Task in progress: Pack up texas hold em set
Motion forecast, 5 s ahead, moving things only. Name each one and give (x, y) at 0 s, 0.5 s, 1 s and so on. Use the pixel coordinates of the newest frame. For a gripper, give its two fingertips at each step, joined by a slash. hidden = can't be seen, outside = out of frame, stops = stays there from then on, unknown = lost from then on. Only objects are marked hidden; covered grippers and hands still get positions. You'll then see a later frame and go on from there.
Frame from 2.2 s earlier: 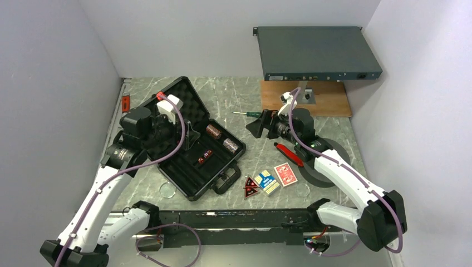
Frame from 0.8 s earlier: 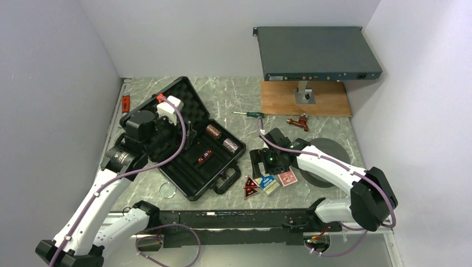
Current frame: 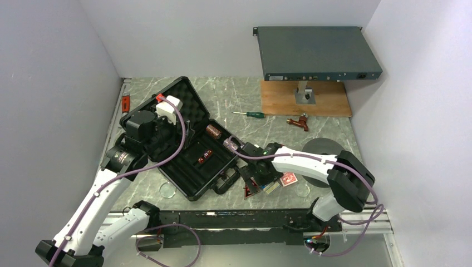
blue and yellow card box: (268, 182) (268, 182) (268, 182) (268, 182) (267, 182) (267, 182) (269, 180) (260, 160) (242, 145) (220, 134) (206, 136)
robot's left gripper: (175, 122)/(194, 131) (175, 122)/(194, 131) (174, 122)/(194, 131) (174, 122)/(193, 131) (174, 122)/(193, 131) (173, 123)/(193, 132) (173, 123)/(193, 132) (171, 122)/(191, 131) (152, 120)/(174, 125) (146, 120)/(169, 124) (137, 121)/(162, 122)
robot's right gripper: (255, 191)/(273, 181) (254, 184)/(273, 173) (255, 183)/(272, 174) (256, 182)/(274, 173) (257, 184)/(273, 177) (259, 185)/(275, 180) (262, 182)/(276, 177) (255, 160)/(270, 156) (232, 140)/(246, 142) (214, 124)/(227, 131) (201, 129)/(213, 139)

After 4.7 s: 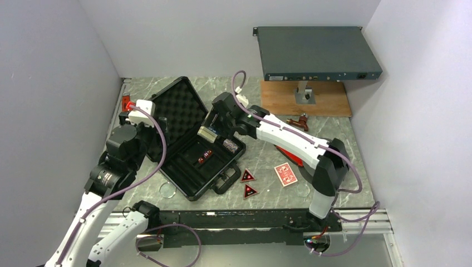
blue and yellow card box: (210, 130) (203, 142) (198, 144) (192, 146) (190, 148) (191, 149) stops
robot's left gripper: (144, 120)/(167, 124) (133, 121)/(158, 122) stops
robot's right gripper: (205, 124)/(218, 132) (199, 135)/(210, 145) (190, 134)/(200, 144) (188, 139)/(198, 149) (187, 141)/(198, 151) (189, 142)/(199, 151) (188, 143)/(198, 153) (189, 146)/(199, 156) (187, 146)/(199, 155) (186, 147)/(202, 158) (187, 137)/(204, 146)

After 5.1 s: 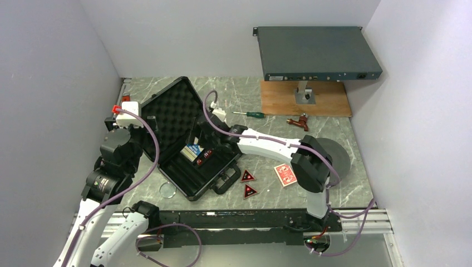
robot's right gripper: (187, 141)/(205, 145) (183, 148)/(190, 143) (182, 146)/(185, 143) (185, 143)/(187, 141) (188, 143)/(190, 141) (188, 144)/(190, 142) (187, 145)/(190, 143) (188, 147)/(191, 144) (189, 148)/(193, 146) (188, 147)/(189, 147) (185, 146)/(185, 145)

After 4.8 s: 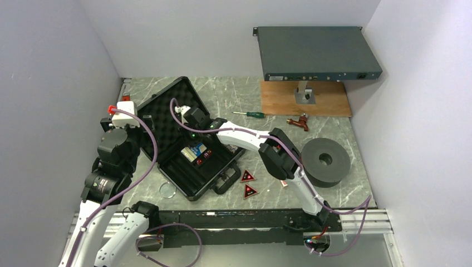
blue and yellow card box: (193, 151) (194, 151) (194, 152) (194, 151) (194, 151) (194, 150) (194, 150) (194, 150) (194, 150) (197, 147) (205, 139)
black poker case: (184, 140) (184, 140) (184, 140) (184, 140) (184, 140) (184, 140) (184, 140) (184, 140) (184, 140) (188, 136) (198, 127)
robot's left gripper: (126, 123)/(151, 121) (126, 123)/(152, 121) (126, 123)/(152, 121) (126, 123)/(151, 121) (126, 123)/(151, 121) (124, 123)/(152, 121) (128, 127)/(154, 124) (143, 159)/(165, 150) (160, 179)/(174, 171) (169, 175)/(171, 174) (178, 158)/(180, 157)
robot's right gripper: (185, 146)/(185, 146) (186, 146)/(186, 146) (187, 149)/(187, 148) (190, 150)/(191, 149) (193, 140)/(195, 138) (204, 145)/(209, 142) (210, 150)/(221, 144) (211, 152)/(223, 144) (222, 139)/(235, 135) (223, 141)/(236, 137) (226, 138)/(239, 134)

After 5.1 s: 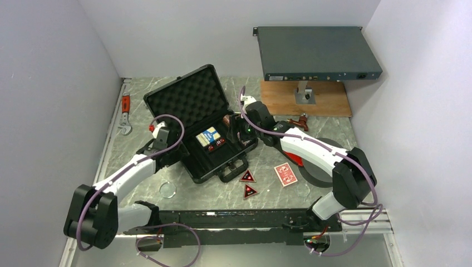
robot's left gripper: (176, 159)/(187, 152) (161, 178)/(177, 166) (158, 194)/(174, 180) (160, 199)/(175, 185) (160, 198)/(174, 186) (161, 197)/(173, 187) (161, 196)/(174, 186) (163, 194)/(175, 187) (163, 193)/(178, 186) (162, 191)/(178, 184) (162, 188)/(176, 181)

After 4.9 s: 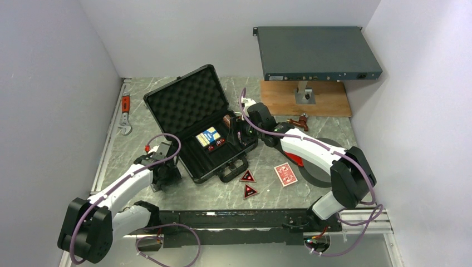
clear round dealer button: (167, 185) (167, 185) (168, 178) (171, 168) (179, 153) (189, 143) (198, 138) (204, 137) stops
robot's left gripper: (162, 188)/(177, 181) (163, 187)/(176, 181) (164, 182)/(177, 176) (164, 172)/(177, 165) (171, 154)/(184, 147) (183, 143)/(196, 137) (194, 135)/(206, 129) (201, 135)/(213, 130) stops
robot's right gripper: (228, 139)/(240, 135) (227, 140)/(240, 136) (227, 140)/(240, 136) (229, 138)/(242, 135) (238, 131)/(251, 128) (245, 126)/(262, 123) (246, 125)/(265, 121) stops

